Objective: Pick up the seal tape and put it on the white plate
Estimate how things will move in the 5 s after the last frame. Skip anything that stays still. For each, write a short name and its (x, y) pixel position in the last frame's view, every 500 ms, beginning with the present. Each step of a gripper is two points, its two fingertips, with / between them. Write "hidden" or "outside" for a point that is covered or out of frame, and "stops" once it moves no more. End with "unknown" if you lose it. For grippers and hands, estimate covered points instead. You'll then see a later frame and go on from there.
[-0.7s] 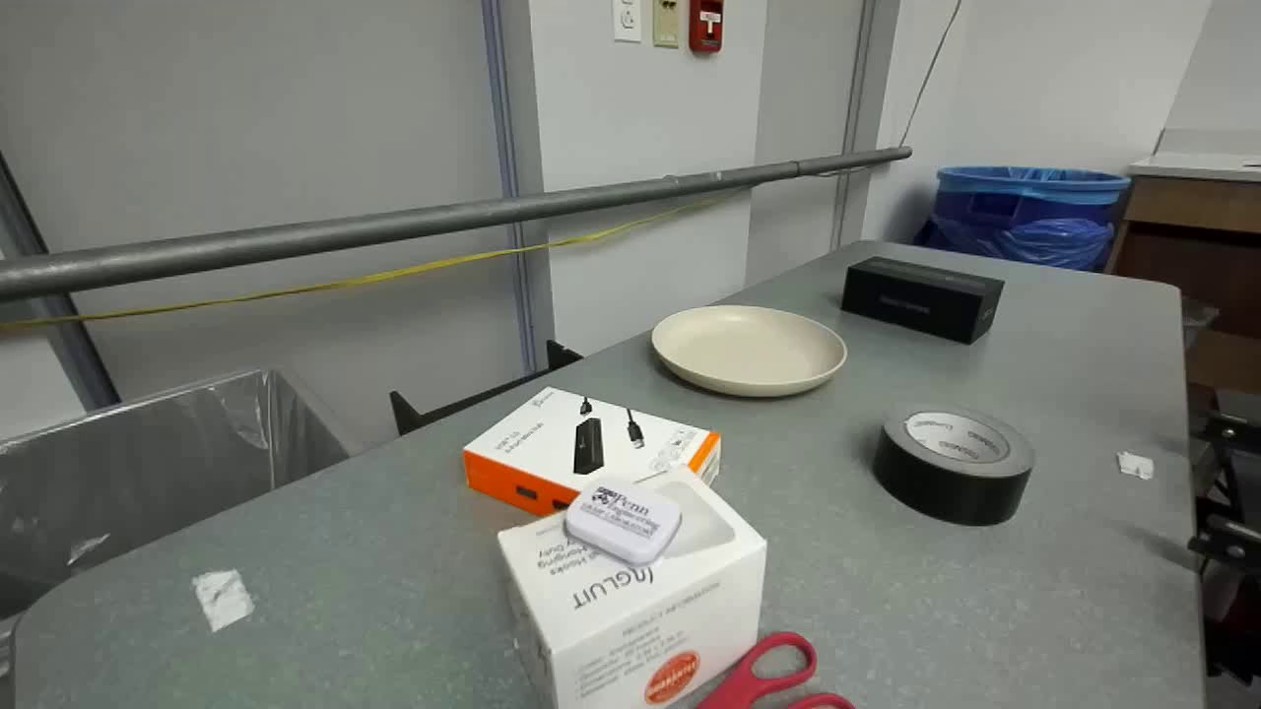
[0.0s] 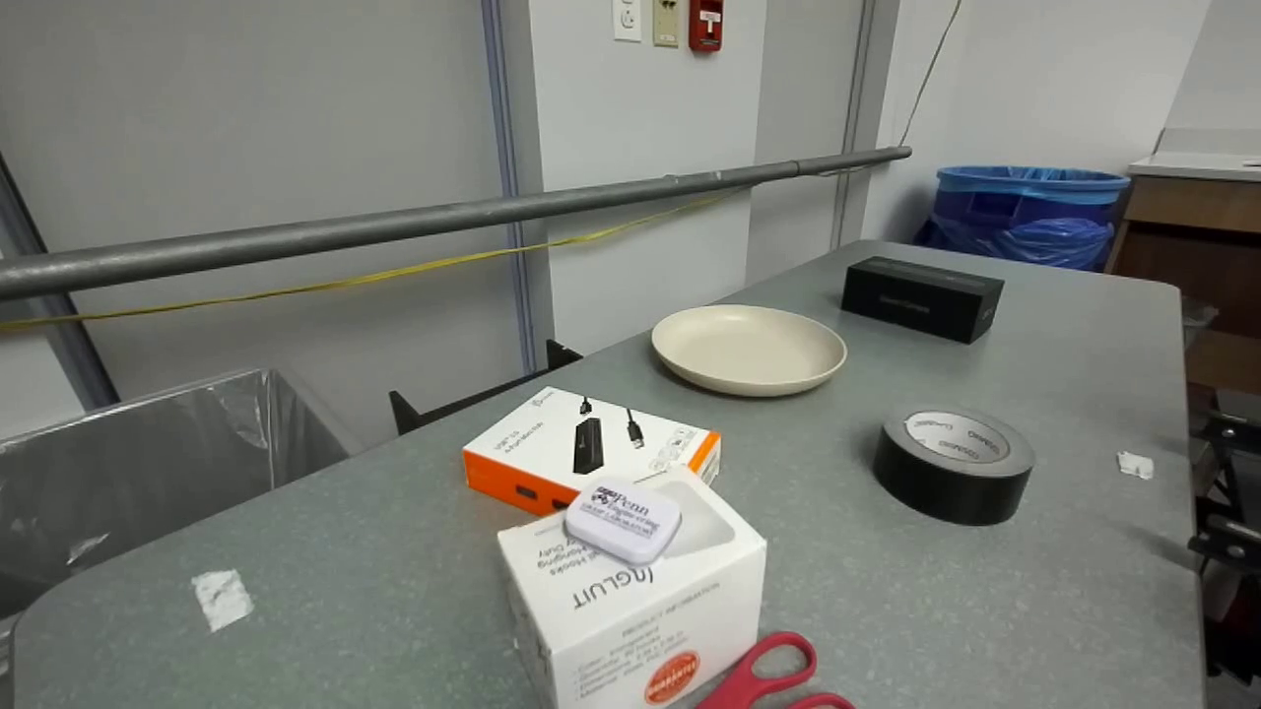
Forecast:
black duct tape roll: (954, 465) (954, 465) (954, 465) (954, 465) (954, 465) (954, 465) (954, 465) (954, 465) (954, 465) (950, 462) (883, 380)
gripper: outside (1022, 51)/(1075, 63) (1022, 56)/(1074, 68) (1012, 172)/(1061, 184) (982, 263)/(1020, 286) (938, 331)/(970, 365) (934, 340)/(967, 376) (953, 366)/(987, 408) (928, 398)/(951, 439) (930, 428)/(937, 442) (884, 370)/(884, 377)

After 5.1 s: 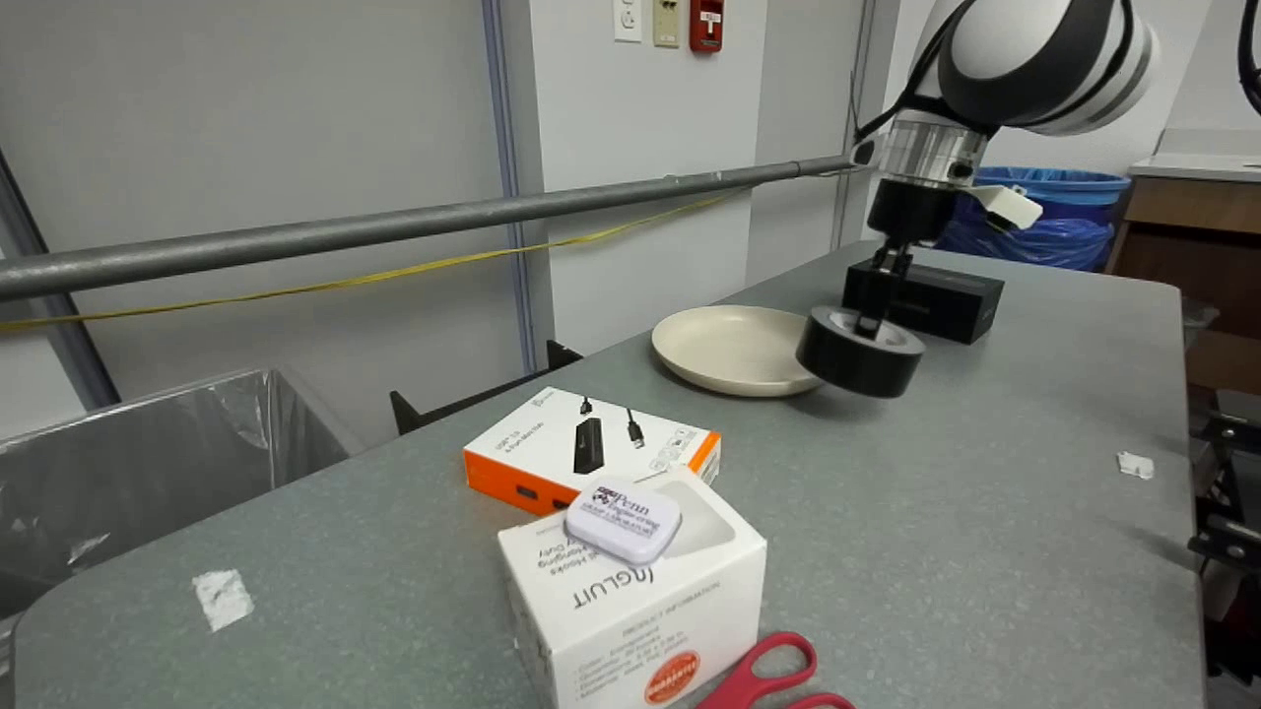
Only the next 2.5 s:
black duct tape roll: (861, 353) (836, 321) (810, 290) (773, 293) (747, 321) (741, 337)
gripper: (866, 344)/(863, 349) (853, 331)/(849, 336) (832, 301)/(826, 305) (795, 279)/(786, 281) (769, 326)/(759, 328) (767, 333)/(756, 337)

